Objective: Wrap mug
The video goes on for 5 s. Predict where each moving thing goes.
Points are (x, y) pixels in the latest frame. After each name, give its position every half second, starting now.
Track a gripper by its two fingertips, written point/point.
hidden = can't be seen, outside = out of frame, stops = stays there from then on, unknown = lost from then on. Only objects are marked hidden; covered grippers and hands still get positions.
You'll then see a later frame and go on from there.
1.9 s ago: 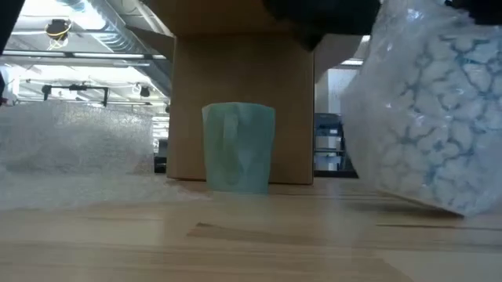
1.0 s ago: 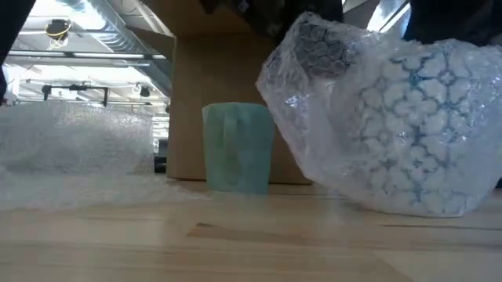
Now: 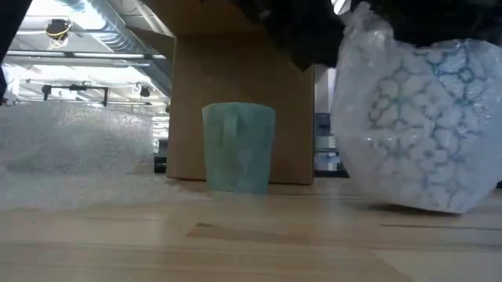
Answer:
blue and white patterned mug: (428, 125) (428, 125) (395, 125) (384, 126) (384, 134) stops
bubble wrap sheet: (417, 118) (416, 118) (395, 123) (389, 124) (384, 132) (384, 134) (384, 135) (386, 135) (389, 134) (390, 134) (385, 131)
left gripper: (357, 64)/(304, 70) (329, 77)/(285, 85) (346, 65)/(292, 82) (350, 45)/(292, 64) (359, 63)/(296, 80) (360, 70)/(296, 85) (360, 73)/(296, 86) stops
right gripper: (420, 63)/(451, 63) (420, 63)/(451, 63) (384, 69)/(422, 69) (377, 71)/(415, 71) (378, 77)/(409, 77) (360, 66)/(401, 52) (359, 68)/(401, 54) (391, 82)/(421, 84) (428, 77)/(454, 83) (446, 96)/(463, 128) (433, 90)/(451, 130)

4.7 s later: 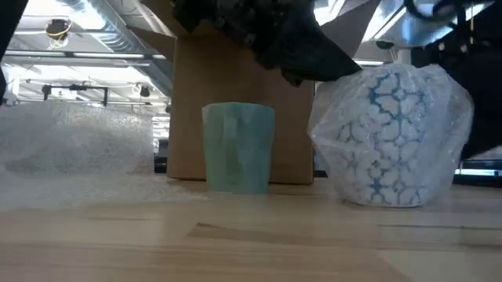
blue and white patterned mug: (386, 136) (381, 134) (369, 133) (344, 132) (336, 132) (336, 132) (339, 132) (329, 134) (329, 134) (333, 134) (334, 134)
bubble wrap sheet: (390, 134) (382, 129) (370, 127) (349, 132) (344, 132) (344, 132) (345, 132) (331, 135) (329, 132) stops
left gripper: (362, 74)/(296, 86) (362, 78)/(296, 88) (354, 82)/(294, 89) (332, 82)/(286, 90) (328, 81)/(282, 89) (328, 81)/(282, 89) (333, 80)/(284, 89) (337, 74)/(286, 82) (348, 52)/(302, 56) (330, 69)/(286, 73) (327, 70)/(283, 76)
right gripper: (447, 110)/(461, 158) (424, 76)/(444, 111) (409, 60)/(431, 95) (412, 79)/(429, 137) (412, 82)/(424, 135) (412, 74)/(420, 119) (357, 56)/(408, 90) (365, 64)/(404, 94) (365, 64)/(404, 94) (366, 63)/(405, 94) (358, 64)/(395, 82)

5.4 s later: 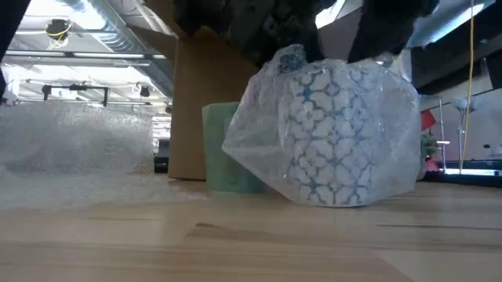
blue and white patterned mug: (333, 134) (332, 134) (339, 134) (362, 135) (361, 135) (358, 135) (359, 135) (371, 136) (372, 136) (376, 135) (381, 135)
bubble wrap sheet: (325, 130) (323, 127) (328, 125) (354, 124) (354, 124) (353, 126) (358, 132) (370, 133) (371, 134) (375, 133) (381, 132)
left gripper: (325, 69)/(284, 74) (316, 64)/(269, 68) (295, 49)/(263, 47) (325, 66)/(286, 78) (325, 69)/(282, 83) (327, 72)/(276, 86) (331, 76)/(272, 82) (333, 80)/(271, 77) stops
right gripper: (347, 67)/(380, 67) (361, 67)/(386, 77) (361, 67)/(388, 77) (365, 67)/(392, 74) (355, 50)/(387, 58) (351, 50)/(386, 59) (354, 71)/(391, 81) (357, 78)/(396, 85) (357, 78)/(396, 83) (357, 76)/(397, 81) (357, 73)/(399, 79)

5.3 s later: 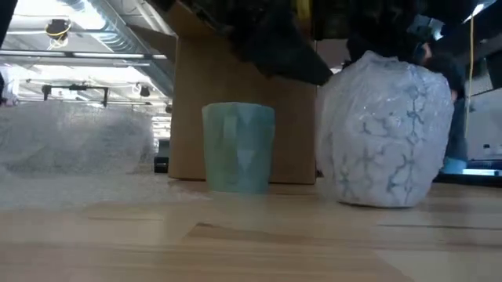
blue and white patterned mug: (384, 135) (406, 133) (408, 133) (409, 134) (409, 134) (418, 131) hidden hidden hidden hidden hidden
bubble wrap sheet: (384, 131) (408, 128) (414, 129) (415, 128) (415, 128) (424, 126) hidden hidden hidden hidden hidden
left gripper: (330, 81)/(271, 77) (324, 95)/(263, 81) (325, 95)/(265, 82) (325, 99)/(263, 83) (326, 98)/(263, 84) (326, 97)/(263, 85) outside outside outside outside outside
right gripper: (357, 70)/(400, 78) (361, 67)/(388, 70) (376, 70)/(408, 70) (362, 9)/(404, 28) (386, 46)/(424, 56) (398, 71)/(436, 74) outside outside outside outside outside

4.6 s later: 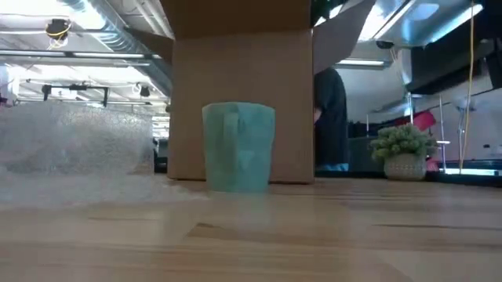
green faceted mug: (238, 147) (238, 147) (238, 147) (238, 147) (238, 147) (238, 147) (238, 147) (238, 147) (238, 147) (258, 142) (325, 93)
left gripper: outside outside outside outside outside outside outside outside (22, 92)/(67, 52) (38, 92)/(74, 55) (89, 157)/(111, 106)
right gripper: outside outside outside outside outside outside (306, 97)/(329, 104) (328, 67)/(378, 80) (264, 65)/(294, 49) (284, 155)/(263, 129) (344, 97)/(322, 74)

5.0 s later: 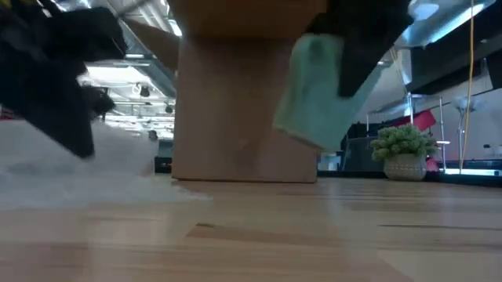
green faceted mug: (325, 93) (347, 43) (338, 42) (358, 77) (432, 94) (366, 112) (300, 123) (374, 114) (409, 112) (419, 116) (428, 120)
bubble wrap sheet: (82, 167) (141, 188) (157, 190) (156, 187) (153, 178) (159, 179) (183, 177) (276, 151) (318, 141) (326, 141) (334, 141)
left gripper: (89, 157)/(111, 106) (256, 161)/(243, 157) (113, 69)/(125, 48) (28, 83)/(44, 66) (14, 141)/(40, 122) (14, 155)/(41, 137) (15, 159)/(42, 143) (13, 168)/(37, 156) (16, 161)/(39, 151) (22, 143)/(44, 136) (29, 125)/(50, 121)
right gripper: (344, 97)/(322, 74) (361, 46)/(341, 20) (361, 34)/(341, 11) (388, 65)/(363, 24) (482, 56)/(446, 17) (399, 98)/(375, 57) (315, 138)/(301, 96) (401, 123)/(372, 89) (441, 119)/(406, 87) (450, 122)/(415, 88) (459, 124)/(424, 90)

